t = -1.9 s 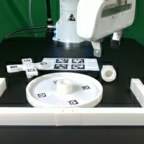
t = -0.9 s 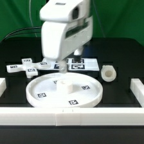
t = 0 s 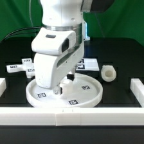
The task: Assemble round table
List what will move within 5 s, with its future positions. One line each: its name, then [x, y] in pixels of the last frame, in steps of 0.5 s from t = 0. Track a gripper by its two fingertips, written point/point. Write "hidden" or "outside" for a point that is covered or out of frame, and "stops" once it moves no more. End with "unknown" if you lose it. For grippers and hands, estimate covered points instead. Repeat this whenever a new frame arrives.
white round tabletop: [64, 91] [64, 92] [65, 92] [73, 93] [88, 94] [96, 94] [98, 94] stops
gripper: [59, 93]/[69, 82] [60, 92]/[67, 85] [61, 92]/[67, 85] [72, 95]/[77, 87] [85, 96]/[89, 88] [93, 95]/[97, 87] [96, 96]/[100, 88] [95, 98]/[101, 86] [92, 83]/[101, 73] [92, 68]/[106, 62] [86, 68]/[105, 63]

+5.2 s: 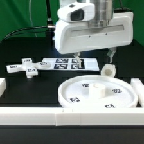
white cylindrical table leg: [108, 72] [108, 72] [108, 72] [108, 72] [108, 72] [108, 72] [108, 72] [108, 68] [107, 63] [106, 57] [105, 57]
gripper: [83, 66]/[106, 63] [86, 66]/[111, 65] [98, 66]/[121, 67] [96, 66]/[119, 68] [96, 66]/[119, 67] [96, 67]/[118, 69] [97, 71]/[119, 73] [98, 73]/[119, 75] [102, 73]/[115, 75] [100, 59]/[114, 60] [100, 58]/[115, 58]

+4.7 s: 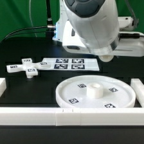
white cylindrical table leg: [106, 55] [105, 58] [106, 58] [104, 59] [101, 60] [100, 62] [99, 65] [99, 66] [97, 68] [95, 71] [95, 73]
gripper: [100, 56]/[115, 56] [98, 60]/[113, 60] [99, 59]/[115, 57] [95, 57]/[112, 55] [92, 58]/[109, 57] [93, 58]/[110, 56] [92, 61]/[109, 60] [91, 62]/[107, 61] [89, 63]/[106, 62] [87, 67]/[103, 66] [87, 69]/[103, 68]

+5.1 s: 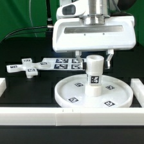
white round tabletop: [94, 93] [94, 93] [94, 93] [94, 93] [94, 93] [94, 93] [94, 93] [96, 93] [98, 94] stops
white cylindrical table leg: [95, 73] [95, 73] [95, 73] [95, 73] [95, 73] [95, 73] [94, 73] [96, 73] [98, 73] [99, 73] [100, 73]
gripper: [87, 69]/[103, 68] [82, 64]/[109, 63] [81, 60]/[108, 59] [84, 63]/[110, 60] [83, 65]/[109, 61] [82, 66]/[108, 62] [86, 66]/[103, 64] [87, 66]/[104, 64] [90, 65]/[105, 66] [97, 63]/[105, 67] [102, 62]/[105, 67]

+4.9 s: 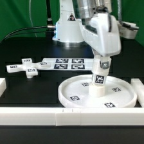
white cylindrical table leg: [101, 73] [98, 73] stops
gripper: [101, 63]/[105, 67] [101, 62]/[106, 68] [96, 63]/[111, 67] [91, 65]/[115, 65] [89, 67]/[115, 64] [91, 68]/[116, 63] [92, 70]/[112, 63] [101, 72]/[107, 64] [104, 73]/[99, 64] [104, 74]/[93, 65] [101, 73]/[94, 67]

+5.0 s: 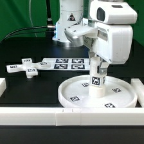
gripper: [101, 73]/[94, 67] [97, 72]/[97, 67] [94, 72]/[101, 67] [91, 70]/[104, 67] [89, 69]/[106, 69] [90, 69]/[106, 70] [93, 68]/[105, 71] [98, 67]/[104, 71] [95, 66]/[113, 71] [92, 68]/[116, 70] [92, 70]/[119, 67]

